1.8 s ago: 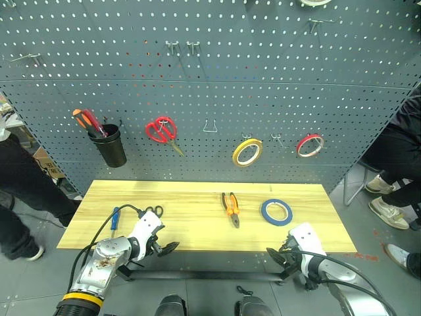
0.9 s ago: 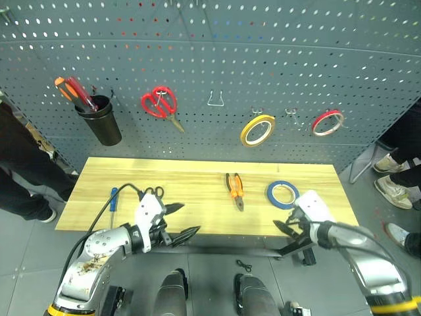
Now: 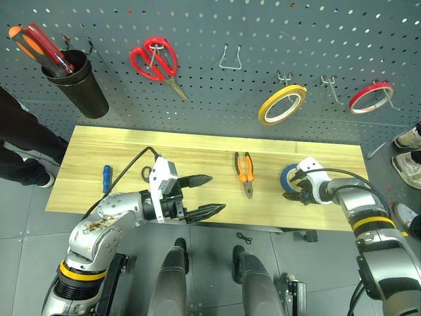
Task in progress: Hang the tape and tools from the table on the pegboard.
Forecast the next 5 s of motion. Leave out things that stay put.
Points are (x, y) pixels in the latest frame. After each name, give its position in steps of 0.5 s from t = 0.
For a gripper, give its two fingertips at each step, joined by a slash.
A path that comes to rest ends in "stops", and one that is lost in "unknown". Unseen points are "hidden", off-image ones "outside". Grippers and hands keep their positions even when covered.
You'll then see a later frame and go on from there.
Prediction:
blue tape roll: (297, 180) (303, 175) (322, 128) (323, 98) (318, 98) (319, 99) (321, 101) (327, 100) (328, 100) (331, 100) (334, 101)
orange-handled pliers: (245, 174) (246, 174) (244, 174) (242, 173) (243, 173) (244, 174) (244, 174) (238, 167) (223, 121) (232, 72) (241, 24)
left gripper: (213, 178)/(226, 205) (223, 163)/(235, 188) (225, 137)/(236, 154) (222, 122)/(233, 135) (205, 135)/(216, 149) (177, 159)/(189, 173) (149, 183)/(162, 196) (152, 172)/(164, 184) (156, 142)/(168, 151) (154, 100)/(163, 105) (153, 58)/(159, 58)
right gripper: (282, 194)/(291, 179) (289, 190)/(295, 182) (301, 146)/(307, 141) (297, 125)/(315, 113) (278, 139)/(301, 125) (257, 157)/(276, 145) (236, 174)/(251, 166) (229, 168)/(243, 161) (212, 124)/(230, 121) (218, 74)/(243, 63) (224, 24)/(257, 5)

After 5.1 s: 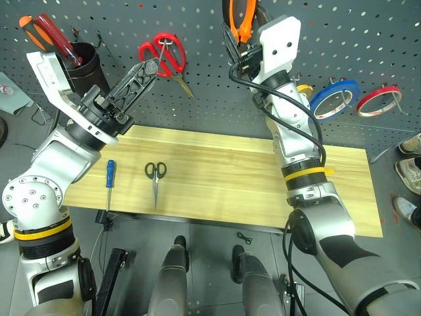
blue tape roll: (334, 101) (330, 99) (328, 99) (329, 98) (330, 93) (329, 92) (327, 92) (326, 91) (325, 91) stops
orange-handled pliers: (241, 26) (241, 36) (241, 41) (243, 40) (240, 34) (238, 32) (238, 31) (237, 30) (236, 30) (233, 30) (232, 30)
black-handled scissors: (155, 181) (155, 181) (155, 181) (155, 180) (154, 178) (158, 166) (167, 108) (164, 68) (158, 63) (153, 65) (152, 65)
left gripper: (153, 59)/(159, 59) (145, 123)/(161, 127) (138, 171)/(162, 175) (139, 181)/(164, 182) (146, 181)/(164, 181) (153, 170)/(159, 170) (162, 117)/(168, 119) (159, 82)/(165, 84) (154, 77)/(160, 78) (137, 110)/(159, 111) (106, 154)/(139, 154)
right gripper: (222, 24)/(257, 7) (224, 84)/(251, 61) (220, 144)/(236, 117) (212, 180)/(218, 148) (215, 181)/(222, 150) (219, 166)/(228, 134) (223, 83)/(245, 42) (223, 49)/(250, 8) (222, 48)/(250, 10) (219, 83)/(242, 48) (202, 140)/(217, 108)

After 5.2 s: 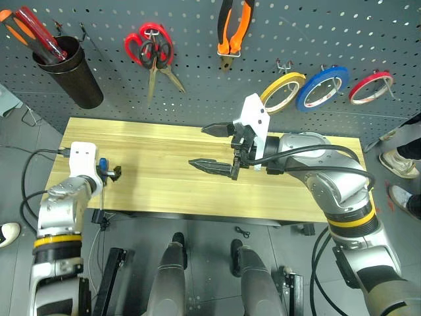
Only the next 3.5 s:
blue tape roll: (322, 89) (326, 90) (328, 91) (332, 91) (335, 92) hidden hidden (324, 92)
orange-handled pliers: (233, 30) (236, 30) (239, 30) (243, 30) (247, 29) (246, 29) (242, 30) (238, 31)
black-handled scissors: (155, 66) (156, 65) (158, 65) (163, 64) (167, 64) (168, 65) (164, 65) (161, 65)
blue-handled screwdriver: (103, 182) (104, 181) hidden hidden hidden hidden hidden (78, 51)
left gripper: (90, 167)/(119, 167) (97, 168)/(112, 168) (92, 132)/(101, 132) (77, 72)/(88, 72) (62, 12)/(75, 12) (81, 31)/(97, 35) (119, 83)/(137, 93) (156, 134)/(178, 151)
right gripper: (188, 161)/(201, 130) (185, 162)/(198, 131) (186, 141)/(200, 110) (187, 106)/(204, 76) (187, 71)/(208, 42) (192, 76)/(214, 48) (204, 115)/(224, 88) (215, 154)/(235, 129)

